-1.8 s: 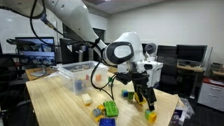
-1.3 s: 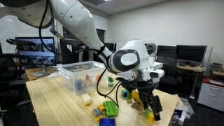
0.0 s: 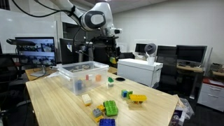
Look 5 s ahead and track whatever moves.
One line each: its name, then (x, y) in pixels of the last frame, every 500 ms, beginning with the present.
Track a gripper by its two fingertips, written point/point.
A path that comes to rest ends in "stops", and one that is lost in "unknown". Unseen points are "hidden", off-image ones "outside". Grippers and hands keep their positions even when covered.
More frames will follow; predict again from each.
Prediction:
yellow, green and blue block stack: (113, 60) (89, 80) (87, 81) stops
red and white block: (89, 77) (91, 78) (91, 83) (90, 86) stops
gripper: (117, 62)/(112, 60) (94, 58)/(87, 56) (113, 64)/(105, 62) (134, 82)/(126, 77) (145, 100)/(139, 93) (143, 105)/(138, 100) (142, 68)/(141, 68) (135, 79)/(132, 77) (135, 95)/(129, 91) (140, 97)/(133, 93) (141, 99)/(134, 96)

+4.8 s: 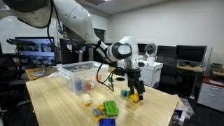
yellow toy wagon: (136, 97) (137, 98) (135, 84) (124, 65) (97, 65) (80, 79) (78, 79) stops
gripper: (141, 100)/(134, 95) (140, 99)/(135, 96) (140, 95)/(137, 94) (126, 62)/(123, 62) (97, 56)/(94, 55) (85, 57)/(79, 54) (98, 60)/(90, 57) (117, 71)/(107, 69) (124, 87)/(114, 84) (128, 94)/(118, 90) (132, 93)/(121, 91)

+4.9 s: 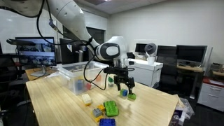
blue and green block stack: (124, 92) (125, 93) (127, 94) (130, 95) (124, 81) (115, 64) (98, 62) (85, 81) (83, 87) stops
small lime green block: (132, 96) (132, 96) (134, 97) (136, 96) stops
gripper: (130, 94)/(120, 91) (133, 94)/(123, 92) (135, 97)/(125, 94) (134, 97)/(128, 95) (135, 90)/(128, 89) (126, 63)/(120, 63) (97, 59)/(92, 58) (95, 60)/(86, 58) (121, 66)/(111, 64) (131, 81)/(122, 78) (141, 94)/(132, 90)

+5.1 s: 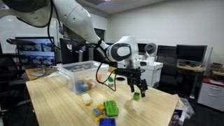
small lime green block: (137, 96) (137, 96) (139, 90) (118, 68) (92, 64) hidden hidden hidden hidden hidden hidden
gripper: (143, 97)/(134, 92) (140, 100)/(133, 96) (139, 93)/(136, 92) (120, 67)/(116, 66) (92, 63)/(88, 62) (92, 63)/(84, 60) (109, 71)/(100, 68) (114, 80)/(107, 76) (115, 82)/(108, 78) (115, 82)/(108, 78) (112, 86)/(109, 84)

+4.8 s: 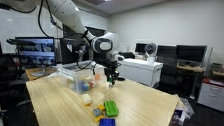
green, white and grey block stack: (111, 82) (113, 83) (113, 83) (113, 83) (113, 83) (113, 72) (110, 61) (91, 65) (90, 77) stops
gripper: (113, 84)/(108, 82) (113, 87)/(111, 86) (115, 88)/(109, 86) (115, 86)/(107, 83) (116, 86)/(110, 84) (117, 86)/(114, 85) (112, 62)/(109, 61) (91, 58)/(86, 56) (102, 65)/(93, 62) (113, 86)/(104, 82) (112, 105)/(102, 99)

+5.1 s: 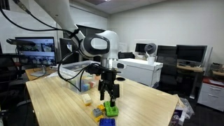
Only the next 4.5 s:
green toy car base: (111, 108) (111, 108) (111, 108) (111, 108) (110, 105) (111, 98) (106, 92) (93, 89) (80, 85) (73, 83)
gripper: (112, 106)/(103, 101) (119, 103)/(107, 100) (114, 107)/(99, 104) (116, 107)/(100, 105) (118, 106)/(104, 105) (113, 109)/(107, 108) (114, 88)/(110, 87) (101, 55)/(97, 55) (88, 56)/(82, 54) (101, 61)/(91, 58)

